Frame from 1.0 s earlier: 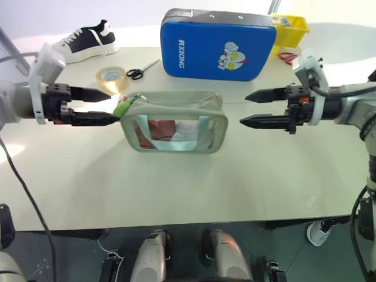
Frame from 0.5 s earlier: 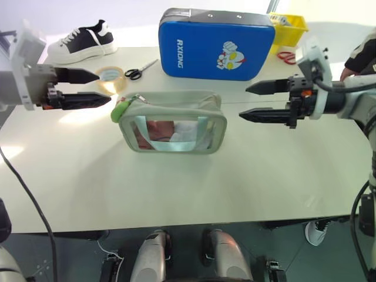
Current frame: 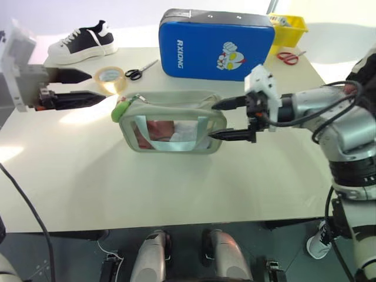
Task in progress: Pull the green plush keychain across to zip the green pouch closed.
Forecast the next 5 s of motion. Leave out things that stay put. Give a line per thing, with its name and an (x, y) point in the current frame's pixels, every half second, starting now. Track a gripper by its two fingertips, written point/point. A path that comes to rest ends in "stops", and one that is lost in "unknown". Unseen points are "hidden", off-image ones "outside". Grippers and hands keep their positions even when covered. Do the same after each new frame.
green plush keychain: (122, 109) (122, 105) (123, 101) (127, 86) (133, 98) (150, 94) (152, 95) (154, 96) (158, 89) (153, 92) (157, 93)
left gripper: (106, 97)/(92, 76) (113, 101)/(104, 87) (120, 106)/(116, 99) (129, 98)/(127, 95) (134, 110)/(133, 106) (148, 108)/(146, 99) (144, 126)/(139, 102) (131, 131)/(122, 111) (130, 115)/(129, 113) (128, 122)/(127, 119) (132, 125)/(131, 123)
right gripper: (207, 135)/(211, 107) (207, 129)/(209, 111) (206, 124)/(208, 114) (205, 121)/(206, 116) (203, 122)/(204, 117) (202, 120)/(203, 115) (202, 120)/(203, 115) (203, 120)/(204, 115) (202, 119)/(204, 113) (183, 88)/(189, 58) (152, 101)/(153, 89)

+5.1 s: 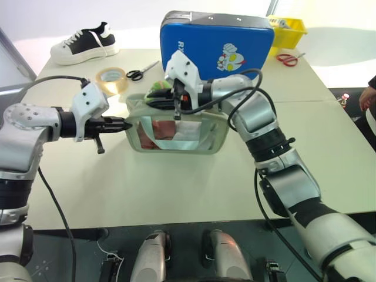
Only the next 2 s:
green plush keychain: (158, 93) (200, 88) hidden hidden (233, 130)
right gripper: (146, 103)/(146, 96) (190, 91)/(192, 86) (223, 113)/(225, 109) (230, 127)/(235, 116) (233, 120)/(242, 103)

